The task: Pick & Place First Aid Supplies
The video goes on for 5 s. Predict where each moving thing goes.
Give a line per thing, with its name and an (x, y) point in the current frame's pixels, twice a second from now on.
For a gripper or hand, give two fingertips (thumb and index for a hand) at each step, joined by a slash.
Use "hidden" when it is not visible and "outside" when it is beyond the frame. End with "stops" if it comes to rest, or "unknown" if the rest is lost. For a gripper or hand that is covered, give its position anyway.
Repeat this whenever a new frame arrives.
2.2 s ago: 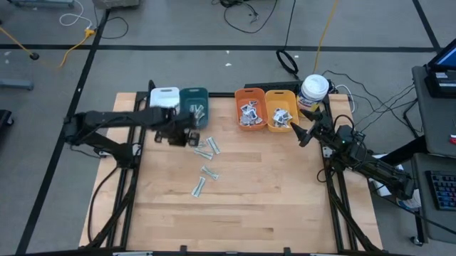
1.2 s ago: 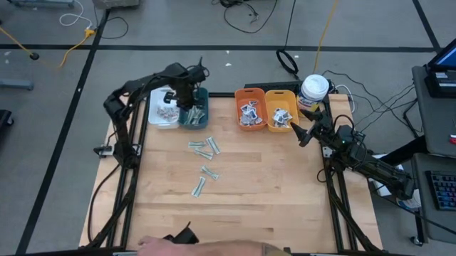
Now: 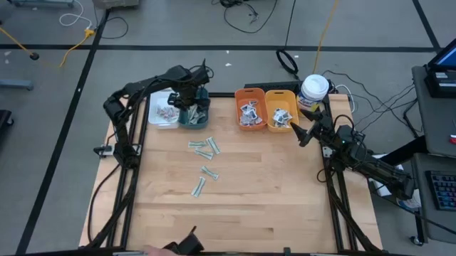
pale green sachet: (198, 186) (198, 186) (198, 186) (198, 186) (198, 186) (197, 185) (188, 164) (182, 144) (182, 112) (190, 114) (192, 116)
human hand: (145, 255)/(142, 247) outside outside outside outside outside outside outside (134, 255)/(133, 252) (142, 253)/(145, 242) (146, 253)/(147, 242)
robot's left gripper: (186, 112)/(198, 114) (195, 133)/(207, 137) (194, 174)/(205, 179) (193, 181)/(204, 187) (196, 184)/(205, 190) (199, 184)/(199, 185) (190, 166)/(190, 166) (183, 145)/(183, 145) (184, 114)/(184, 114) (191, 111)/(191, 111) (196, 110)/(199, 111)

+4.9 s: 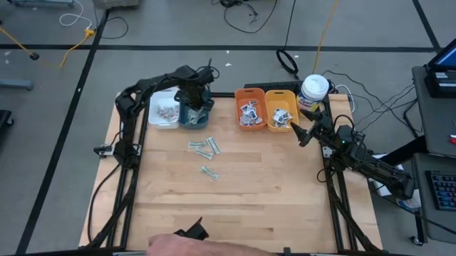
pale green sachet: (209, 173) (209, 173) (209, 173) hidden hidden hidden hidden (193, 144) (193, 135) (193, 123) (193, 115)
human hand: (147, 252)/(150, 240) (140, 255)/(138, 251) outside outside outside outside outside outside outside outside (133, 254)/(136, 246)
robot's left gripper: (196, 111)/(197, 111) (196, 106)/(203, 113) (210, 120)/(205, 132) (215, 154)/(206, 165) (213, 167)/(206, 178) (212, 170)/(210, 174) (210, 172)/(210, 172) (204, 147)/(204, 147) (190, 113)/(190, 113) (191, 112)/(191, 112) (190, 111)/(198, 112)

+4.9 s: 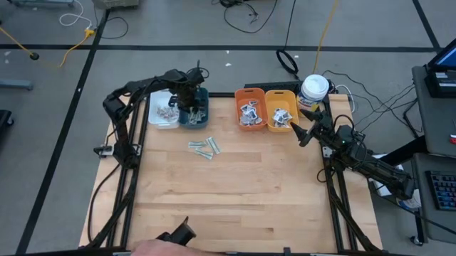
pale green sachet: (213, 145) (213, 145) (213, 145) hidden hidden hidden hidden (192, 110) (193, 111) (195, 112) (197, 113)
human hand: (131, 254)/(135, 245) (141, 255)/(139, 252) outside outside outside outside outside outside outside outside outside
robot's left gripper: (191, 113)/(196, 114) (191, 112)/(203, 115) (209, 115)/(206, 127) (219, 134)/(208, 141) (220, 146)/(210, 151) (218, 150)/(212, 153) (219, 148)/(219, 148) (213, 110)/(213, 110) (193, 96)/(193, 96) (197, 107)/(198, 107) (196, 102)/(205, 105)

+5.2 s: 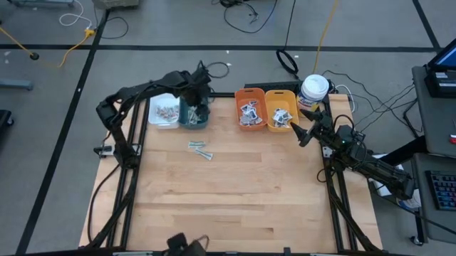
pale green sachet: (203, 154) (203, 154) (203, 154) hidden hidden (199, 151) hidden (180, 118) (190, 112) (195, 116) (195, 116)
robot's left gripper: (198, 102)/(204, 110) (209, 124)/(205, 132) (209, 146)/(205, 154) (205, 152)/(202, 160) (204, 154)/(202, 158) (203, 147)/(203, 147) (188, 126)/(188, 126) (187, 112)/(187, 112) (193, 103)/(193, 103) (197, 110)/(197, 110) (191, 107)/(200, 109)

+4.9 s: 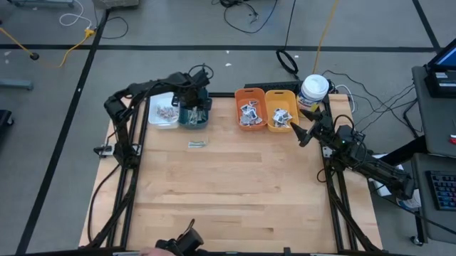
pale green sachet: (197, 144) (197, 144) (197, 144) hidden (197, 144) (197, 144) hidden (180, 137) (182, 121) (186, 104) (191, 110)
human hand: (142, 255)/(140, 251) outside outside outside outside outside outside outside outside (123, 255)/(120, 247) (136, 254)/(135, 247)
robot's left gripper: (193, 109)/(200, 110) (196, 108)/(201, 117) (202, 126)/(201, 137) (205, 136)/(203, 147) (206, 138)/(204, 149) (207, 142)/(207, 144) (205, 140)/(205, 140) (186, 130)/(186, 130) (181, 111)/(181, 111) (186, 93)/(186, 93) (191, 103)/(191, 103)

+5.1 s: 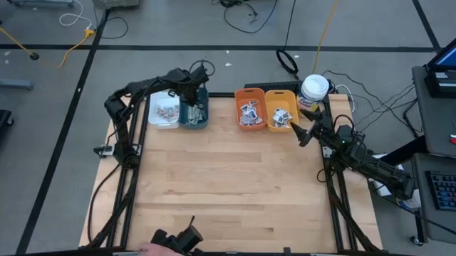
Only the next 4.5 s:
human hand: (140, 254)/(139, 247) (131, 255)/(128, 249) outside outside outside outside outside outside outside outside
robot's left gripper: (191, 103)/(191, 103) (192, 104)/(201, 109) (196, 96)/(206, 106) (187, 105)/(193, 122) (176, 114)/(182, 130) (173, 115)/(178, 131) stops

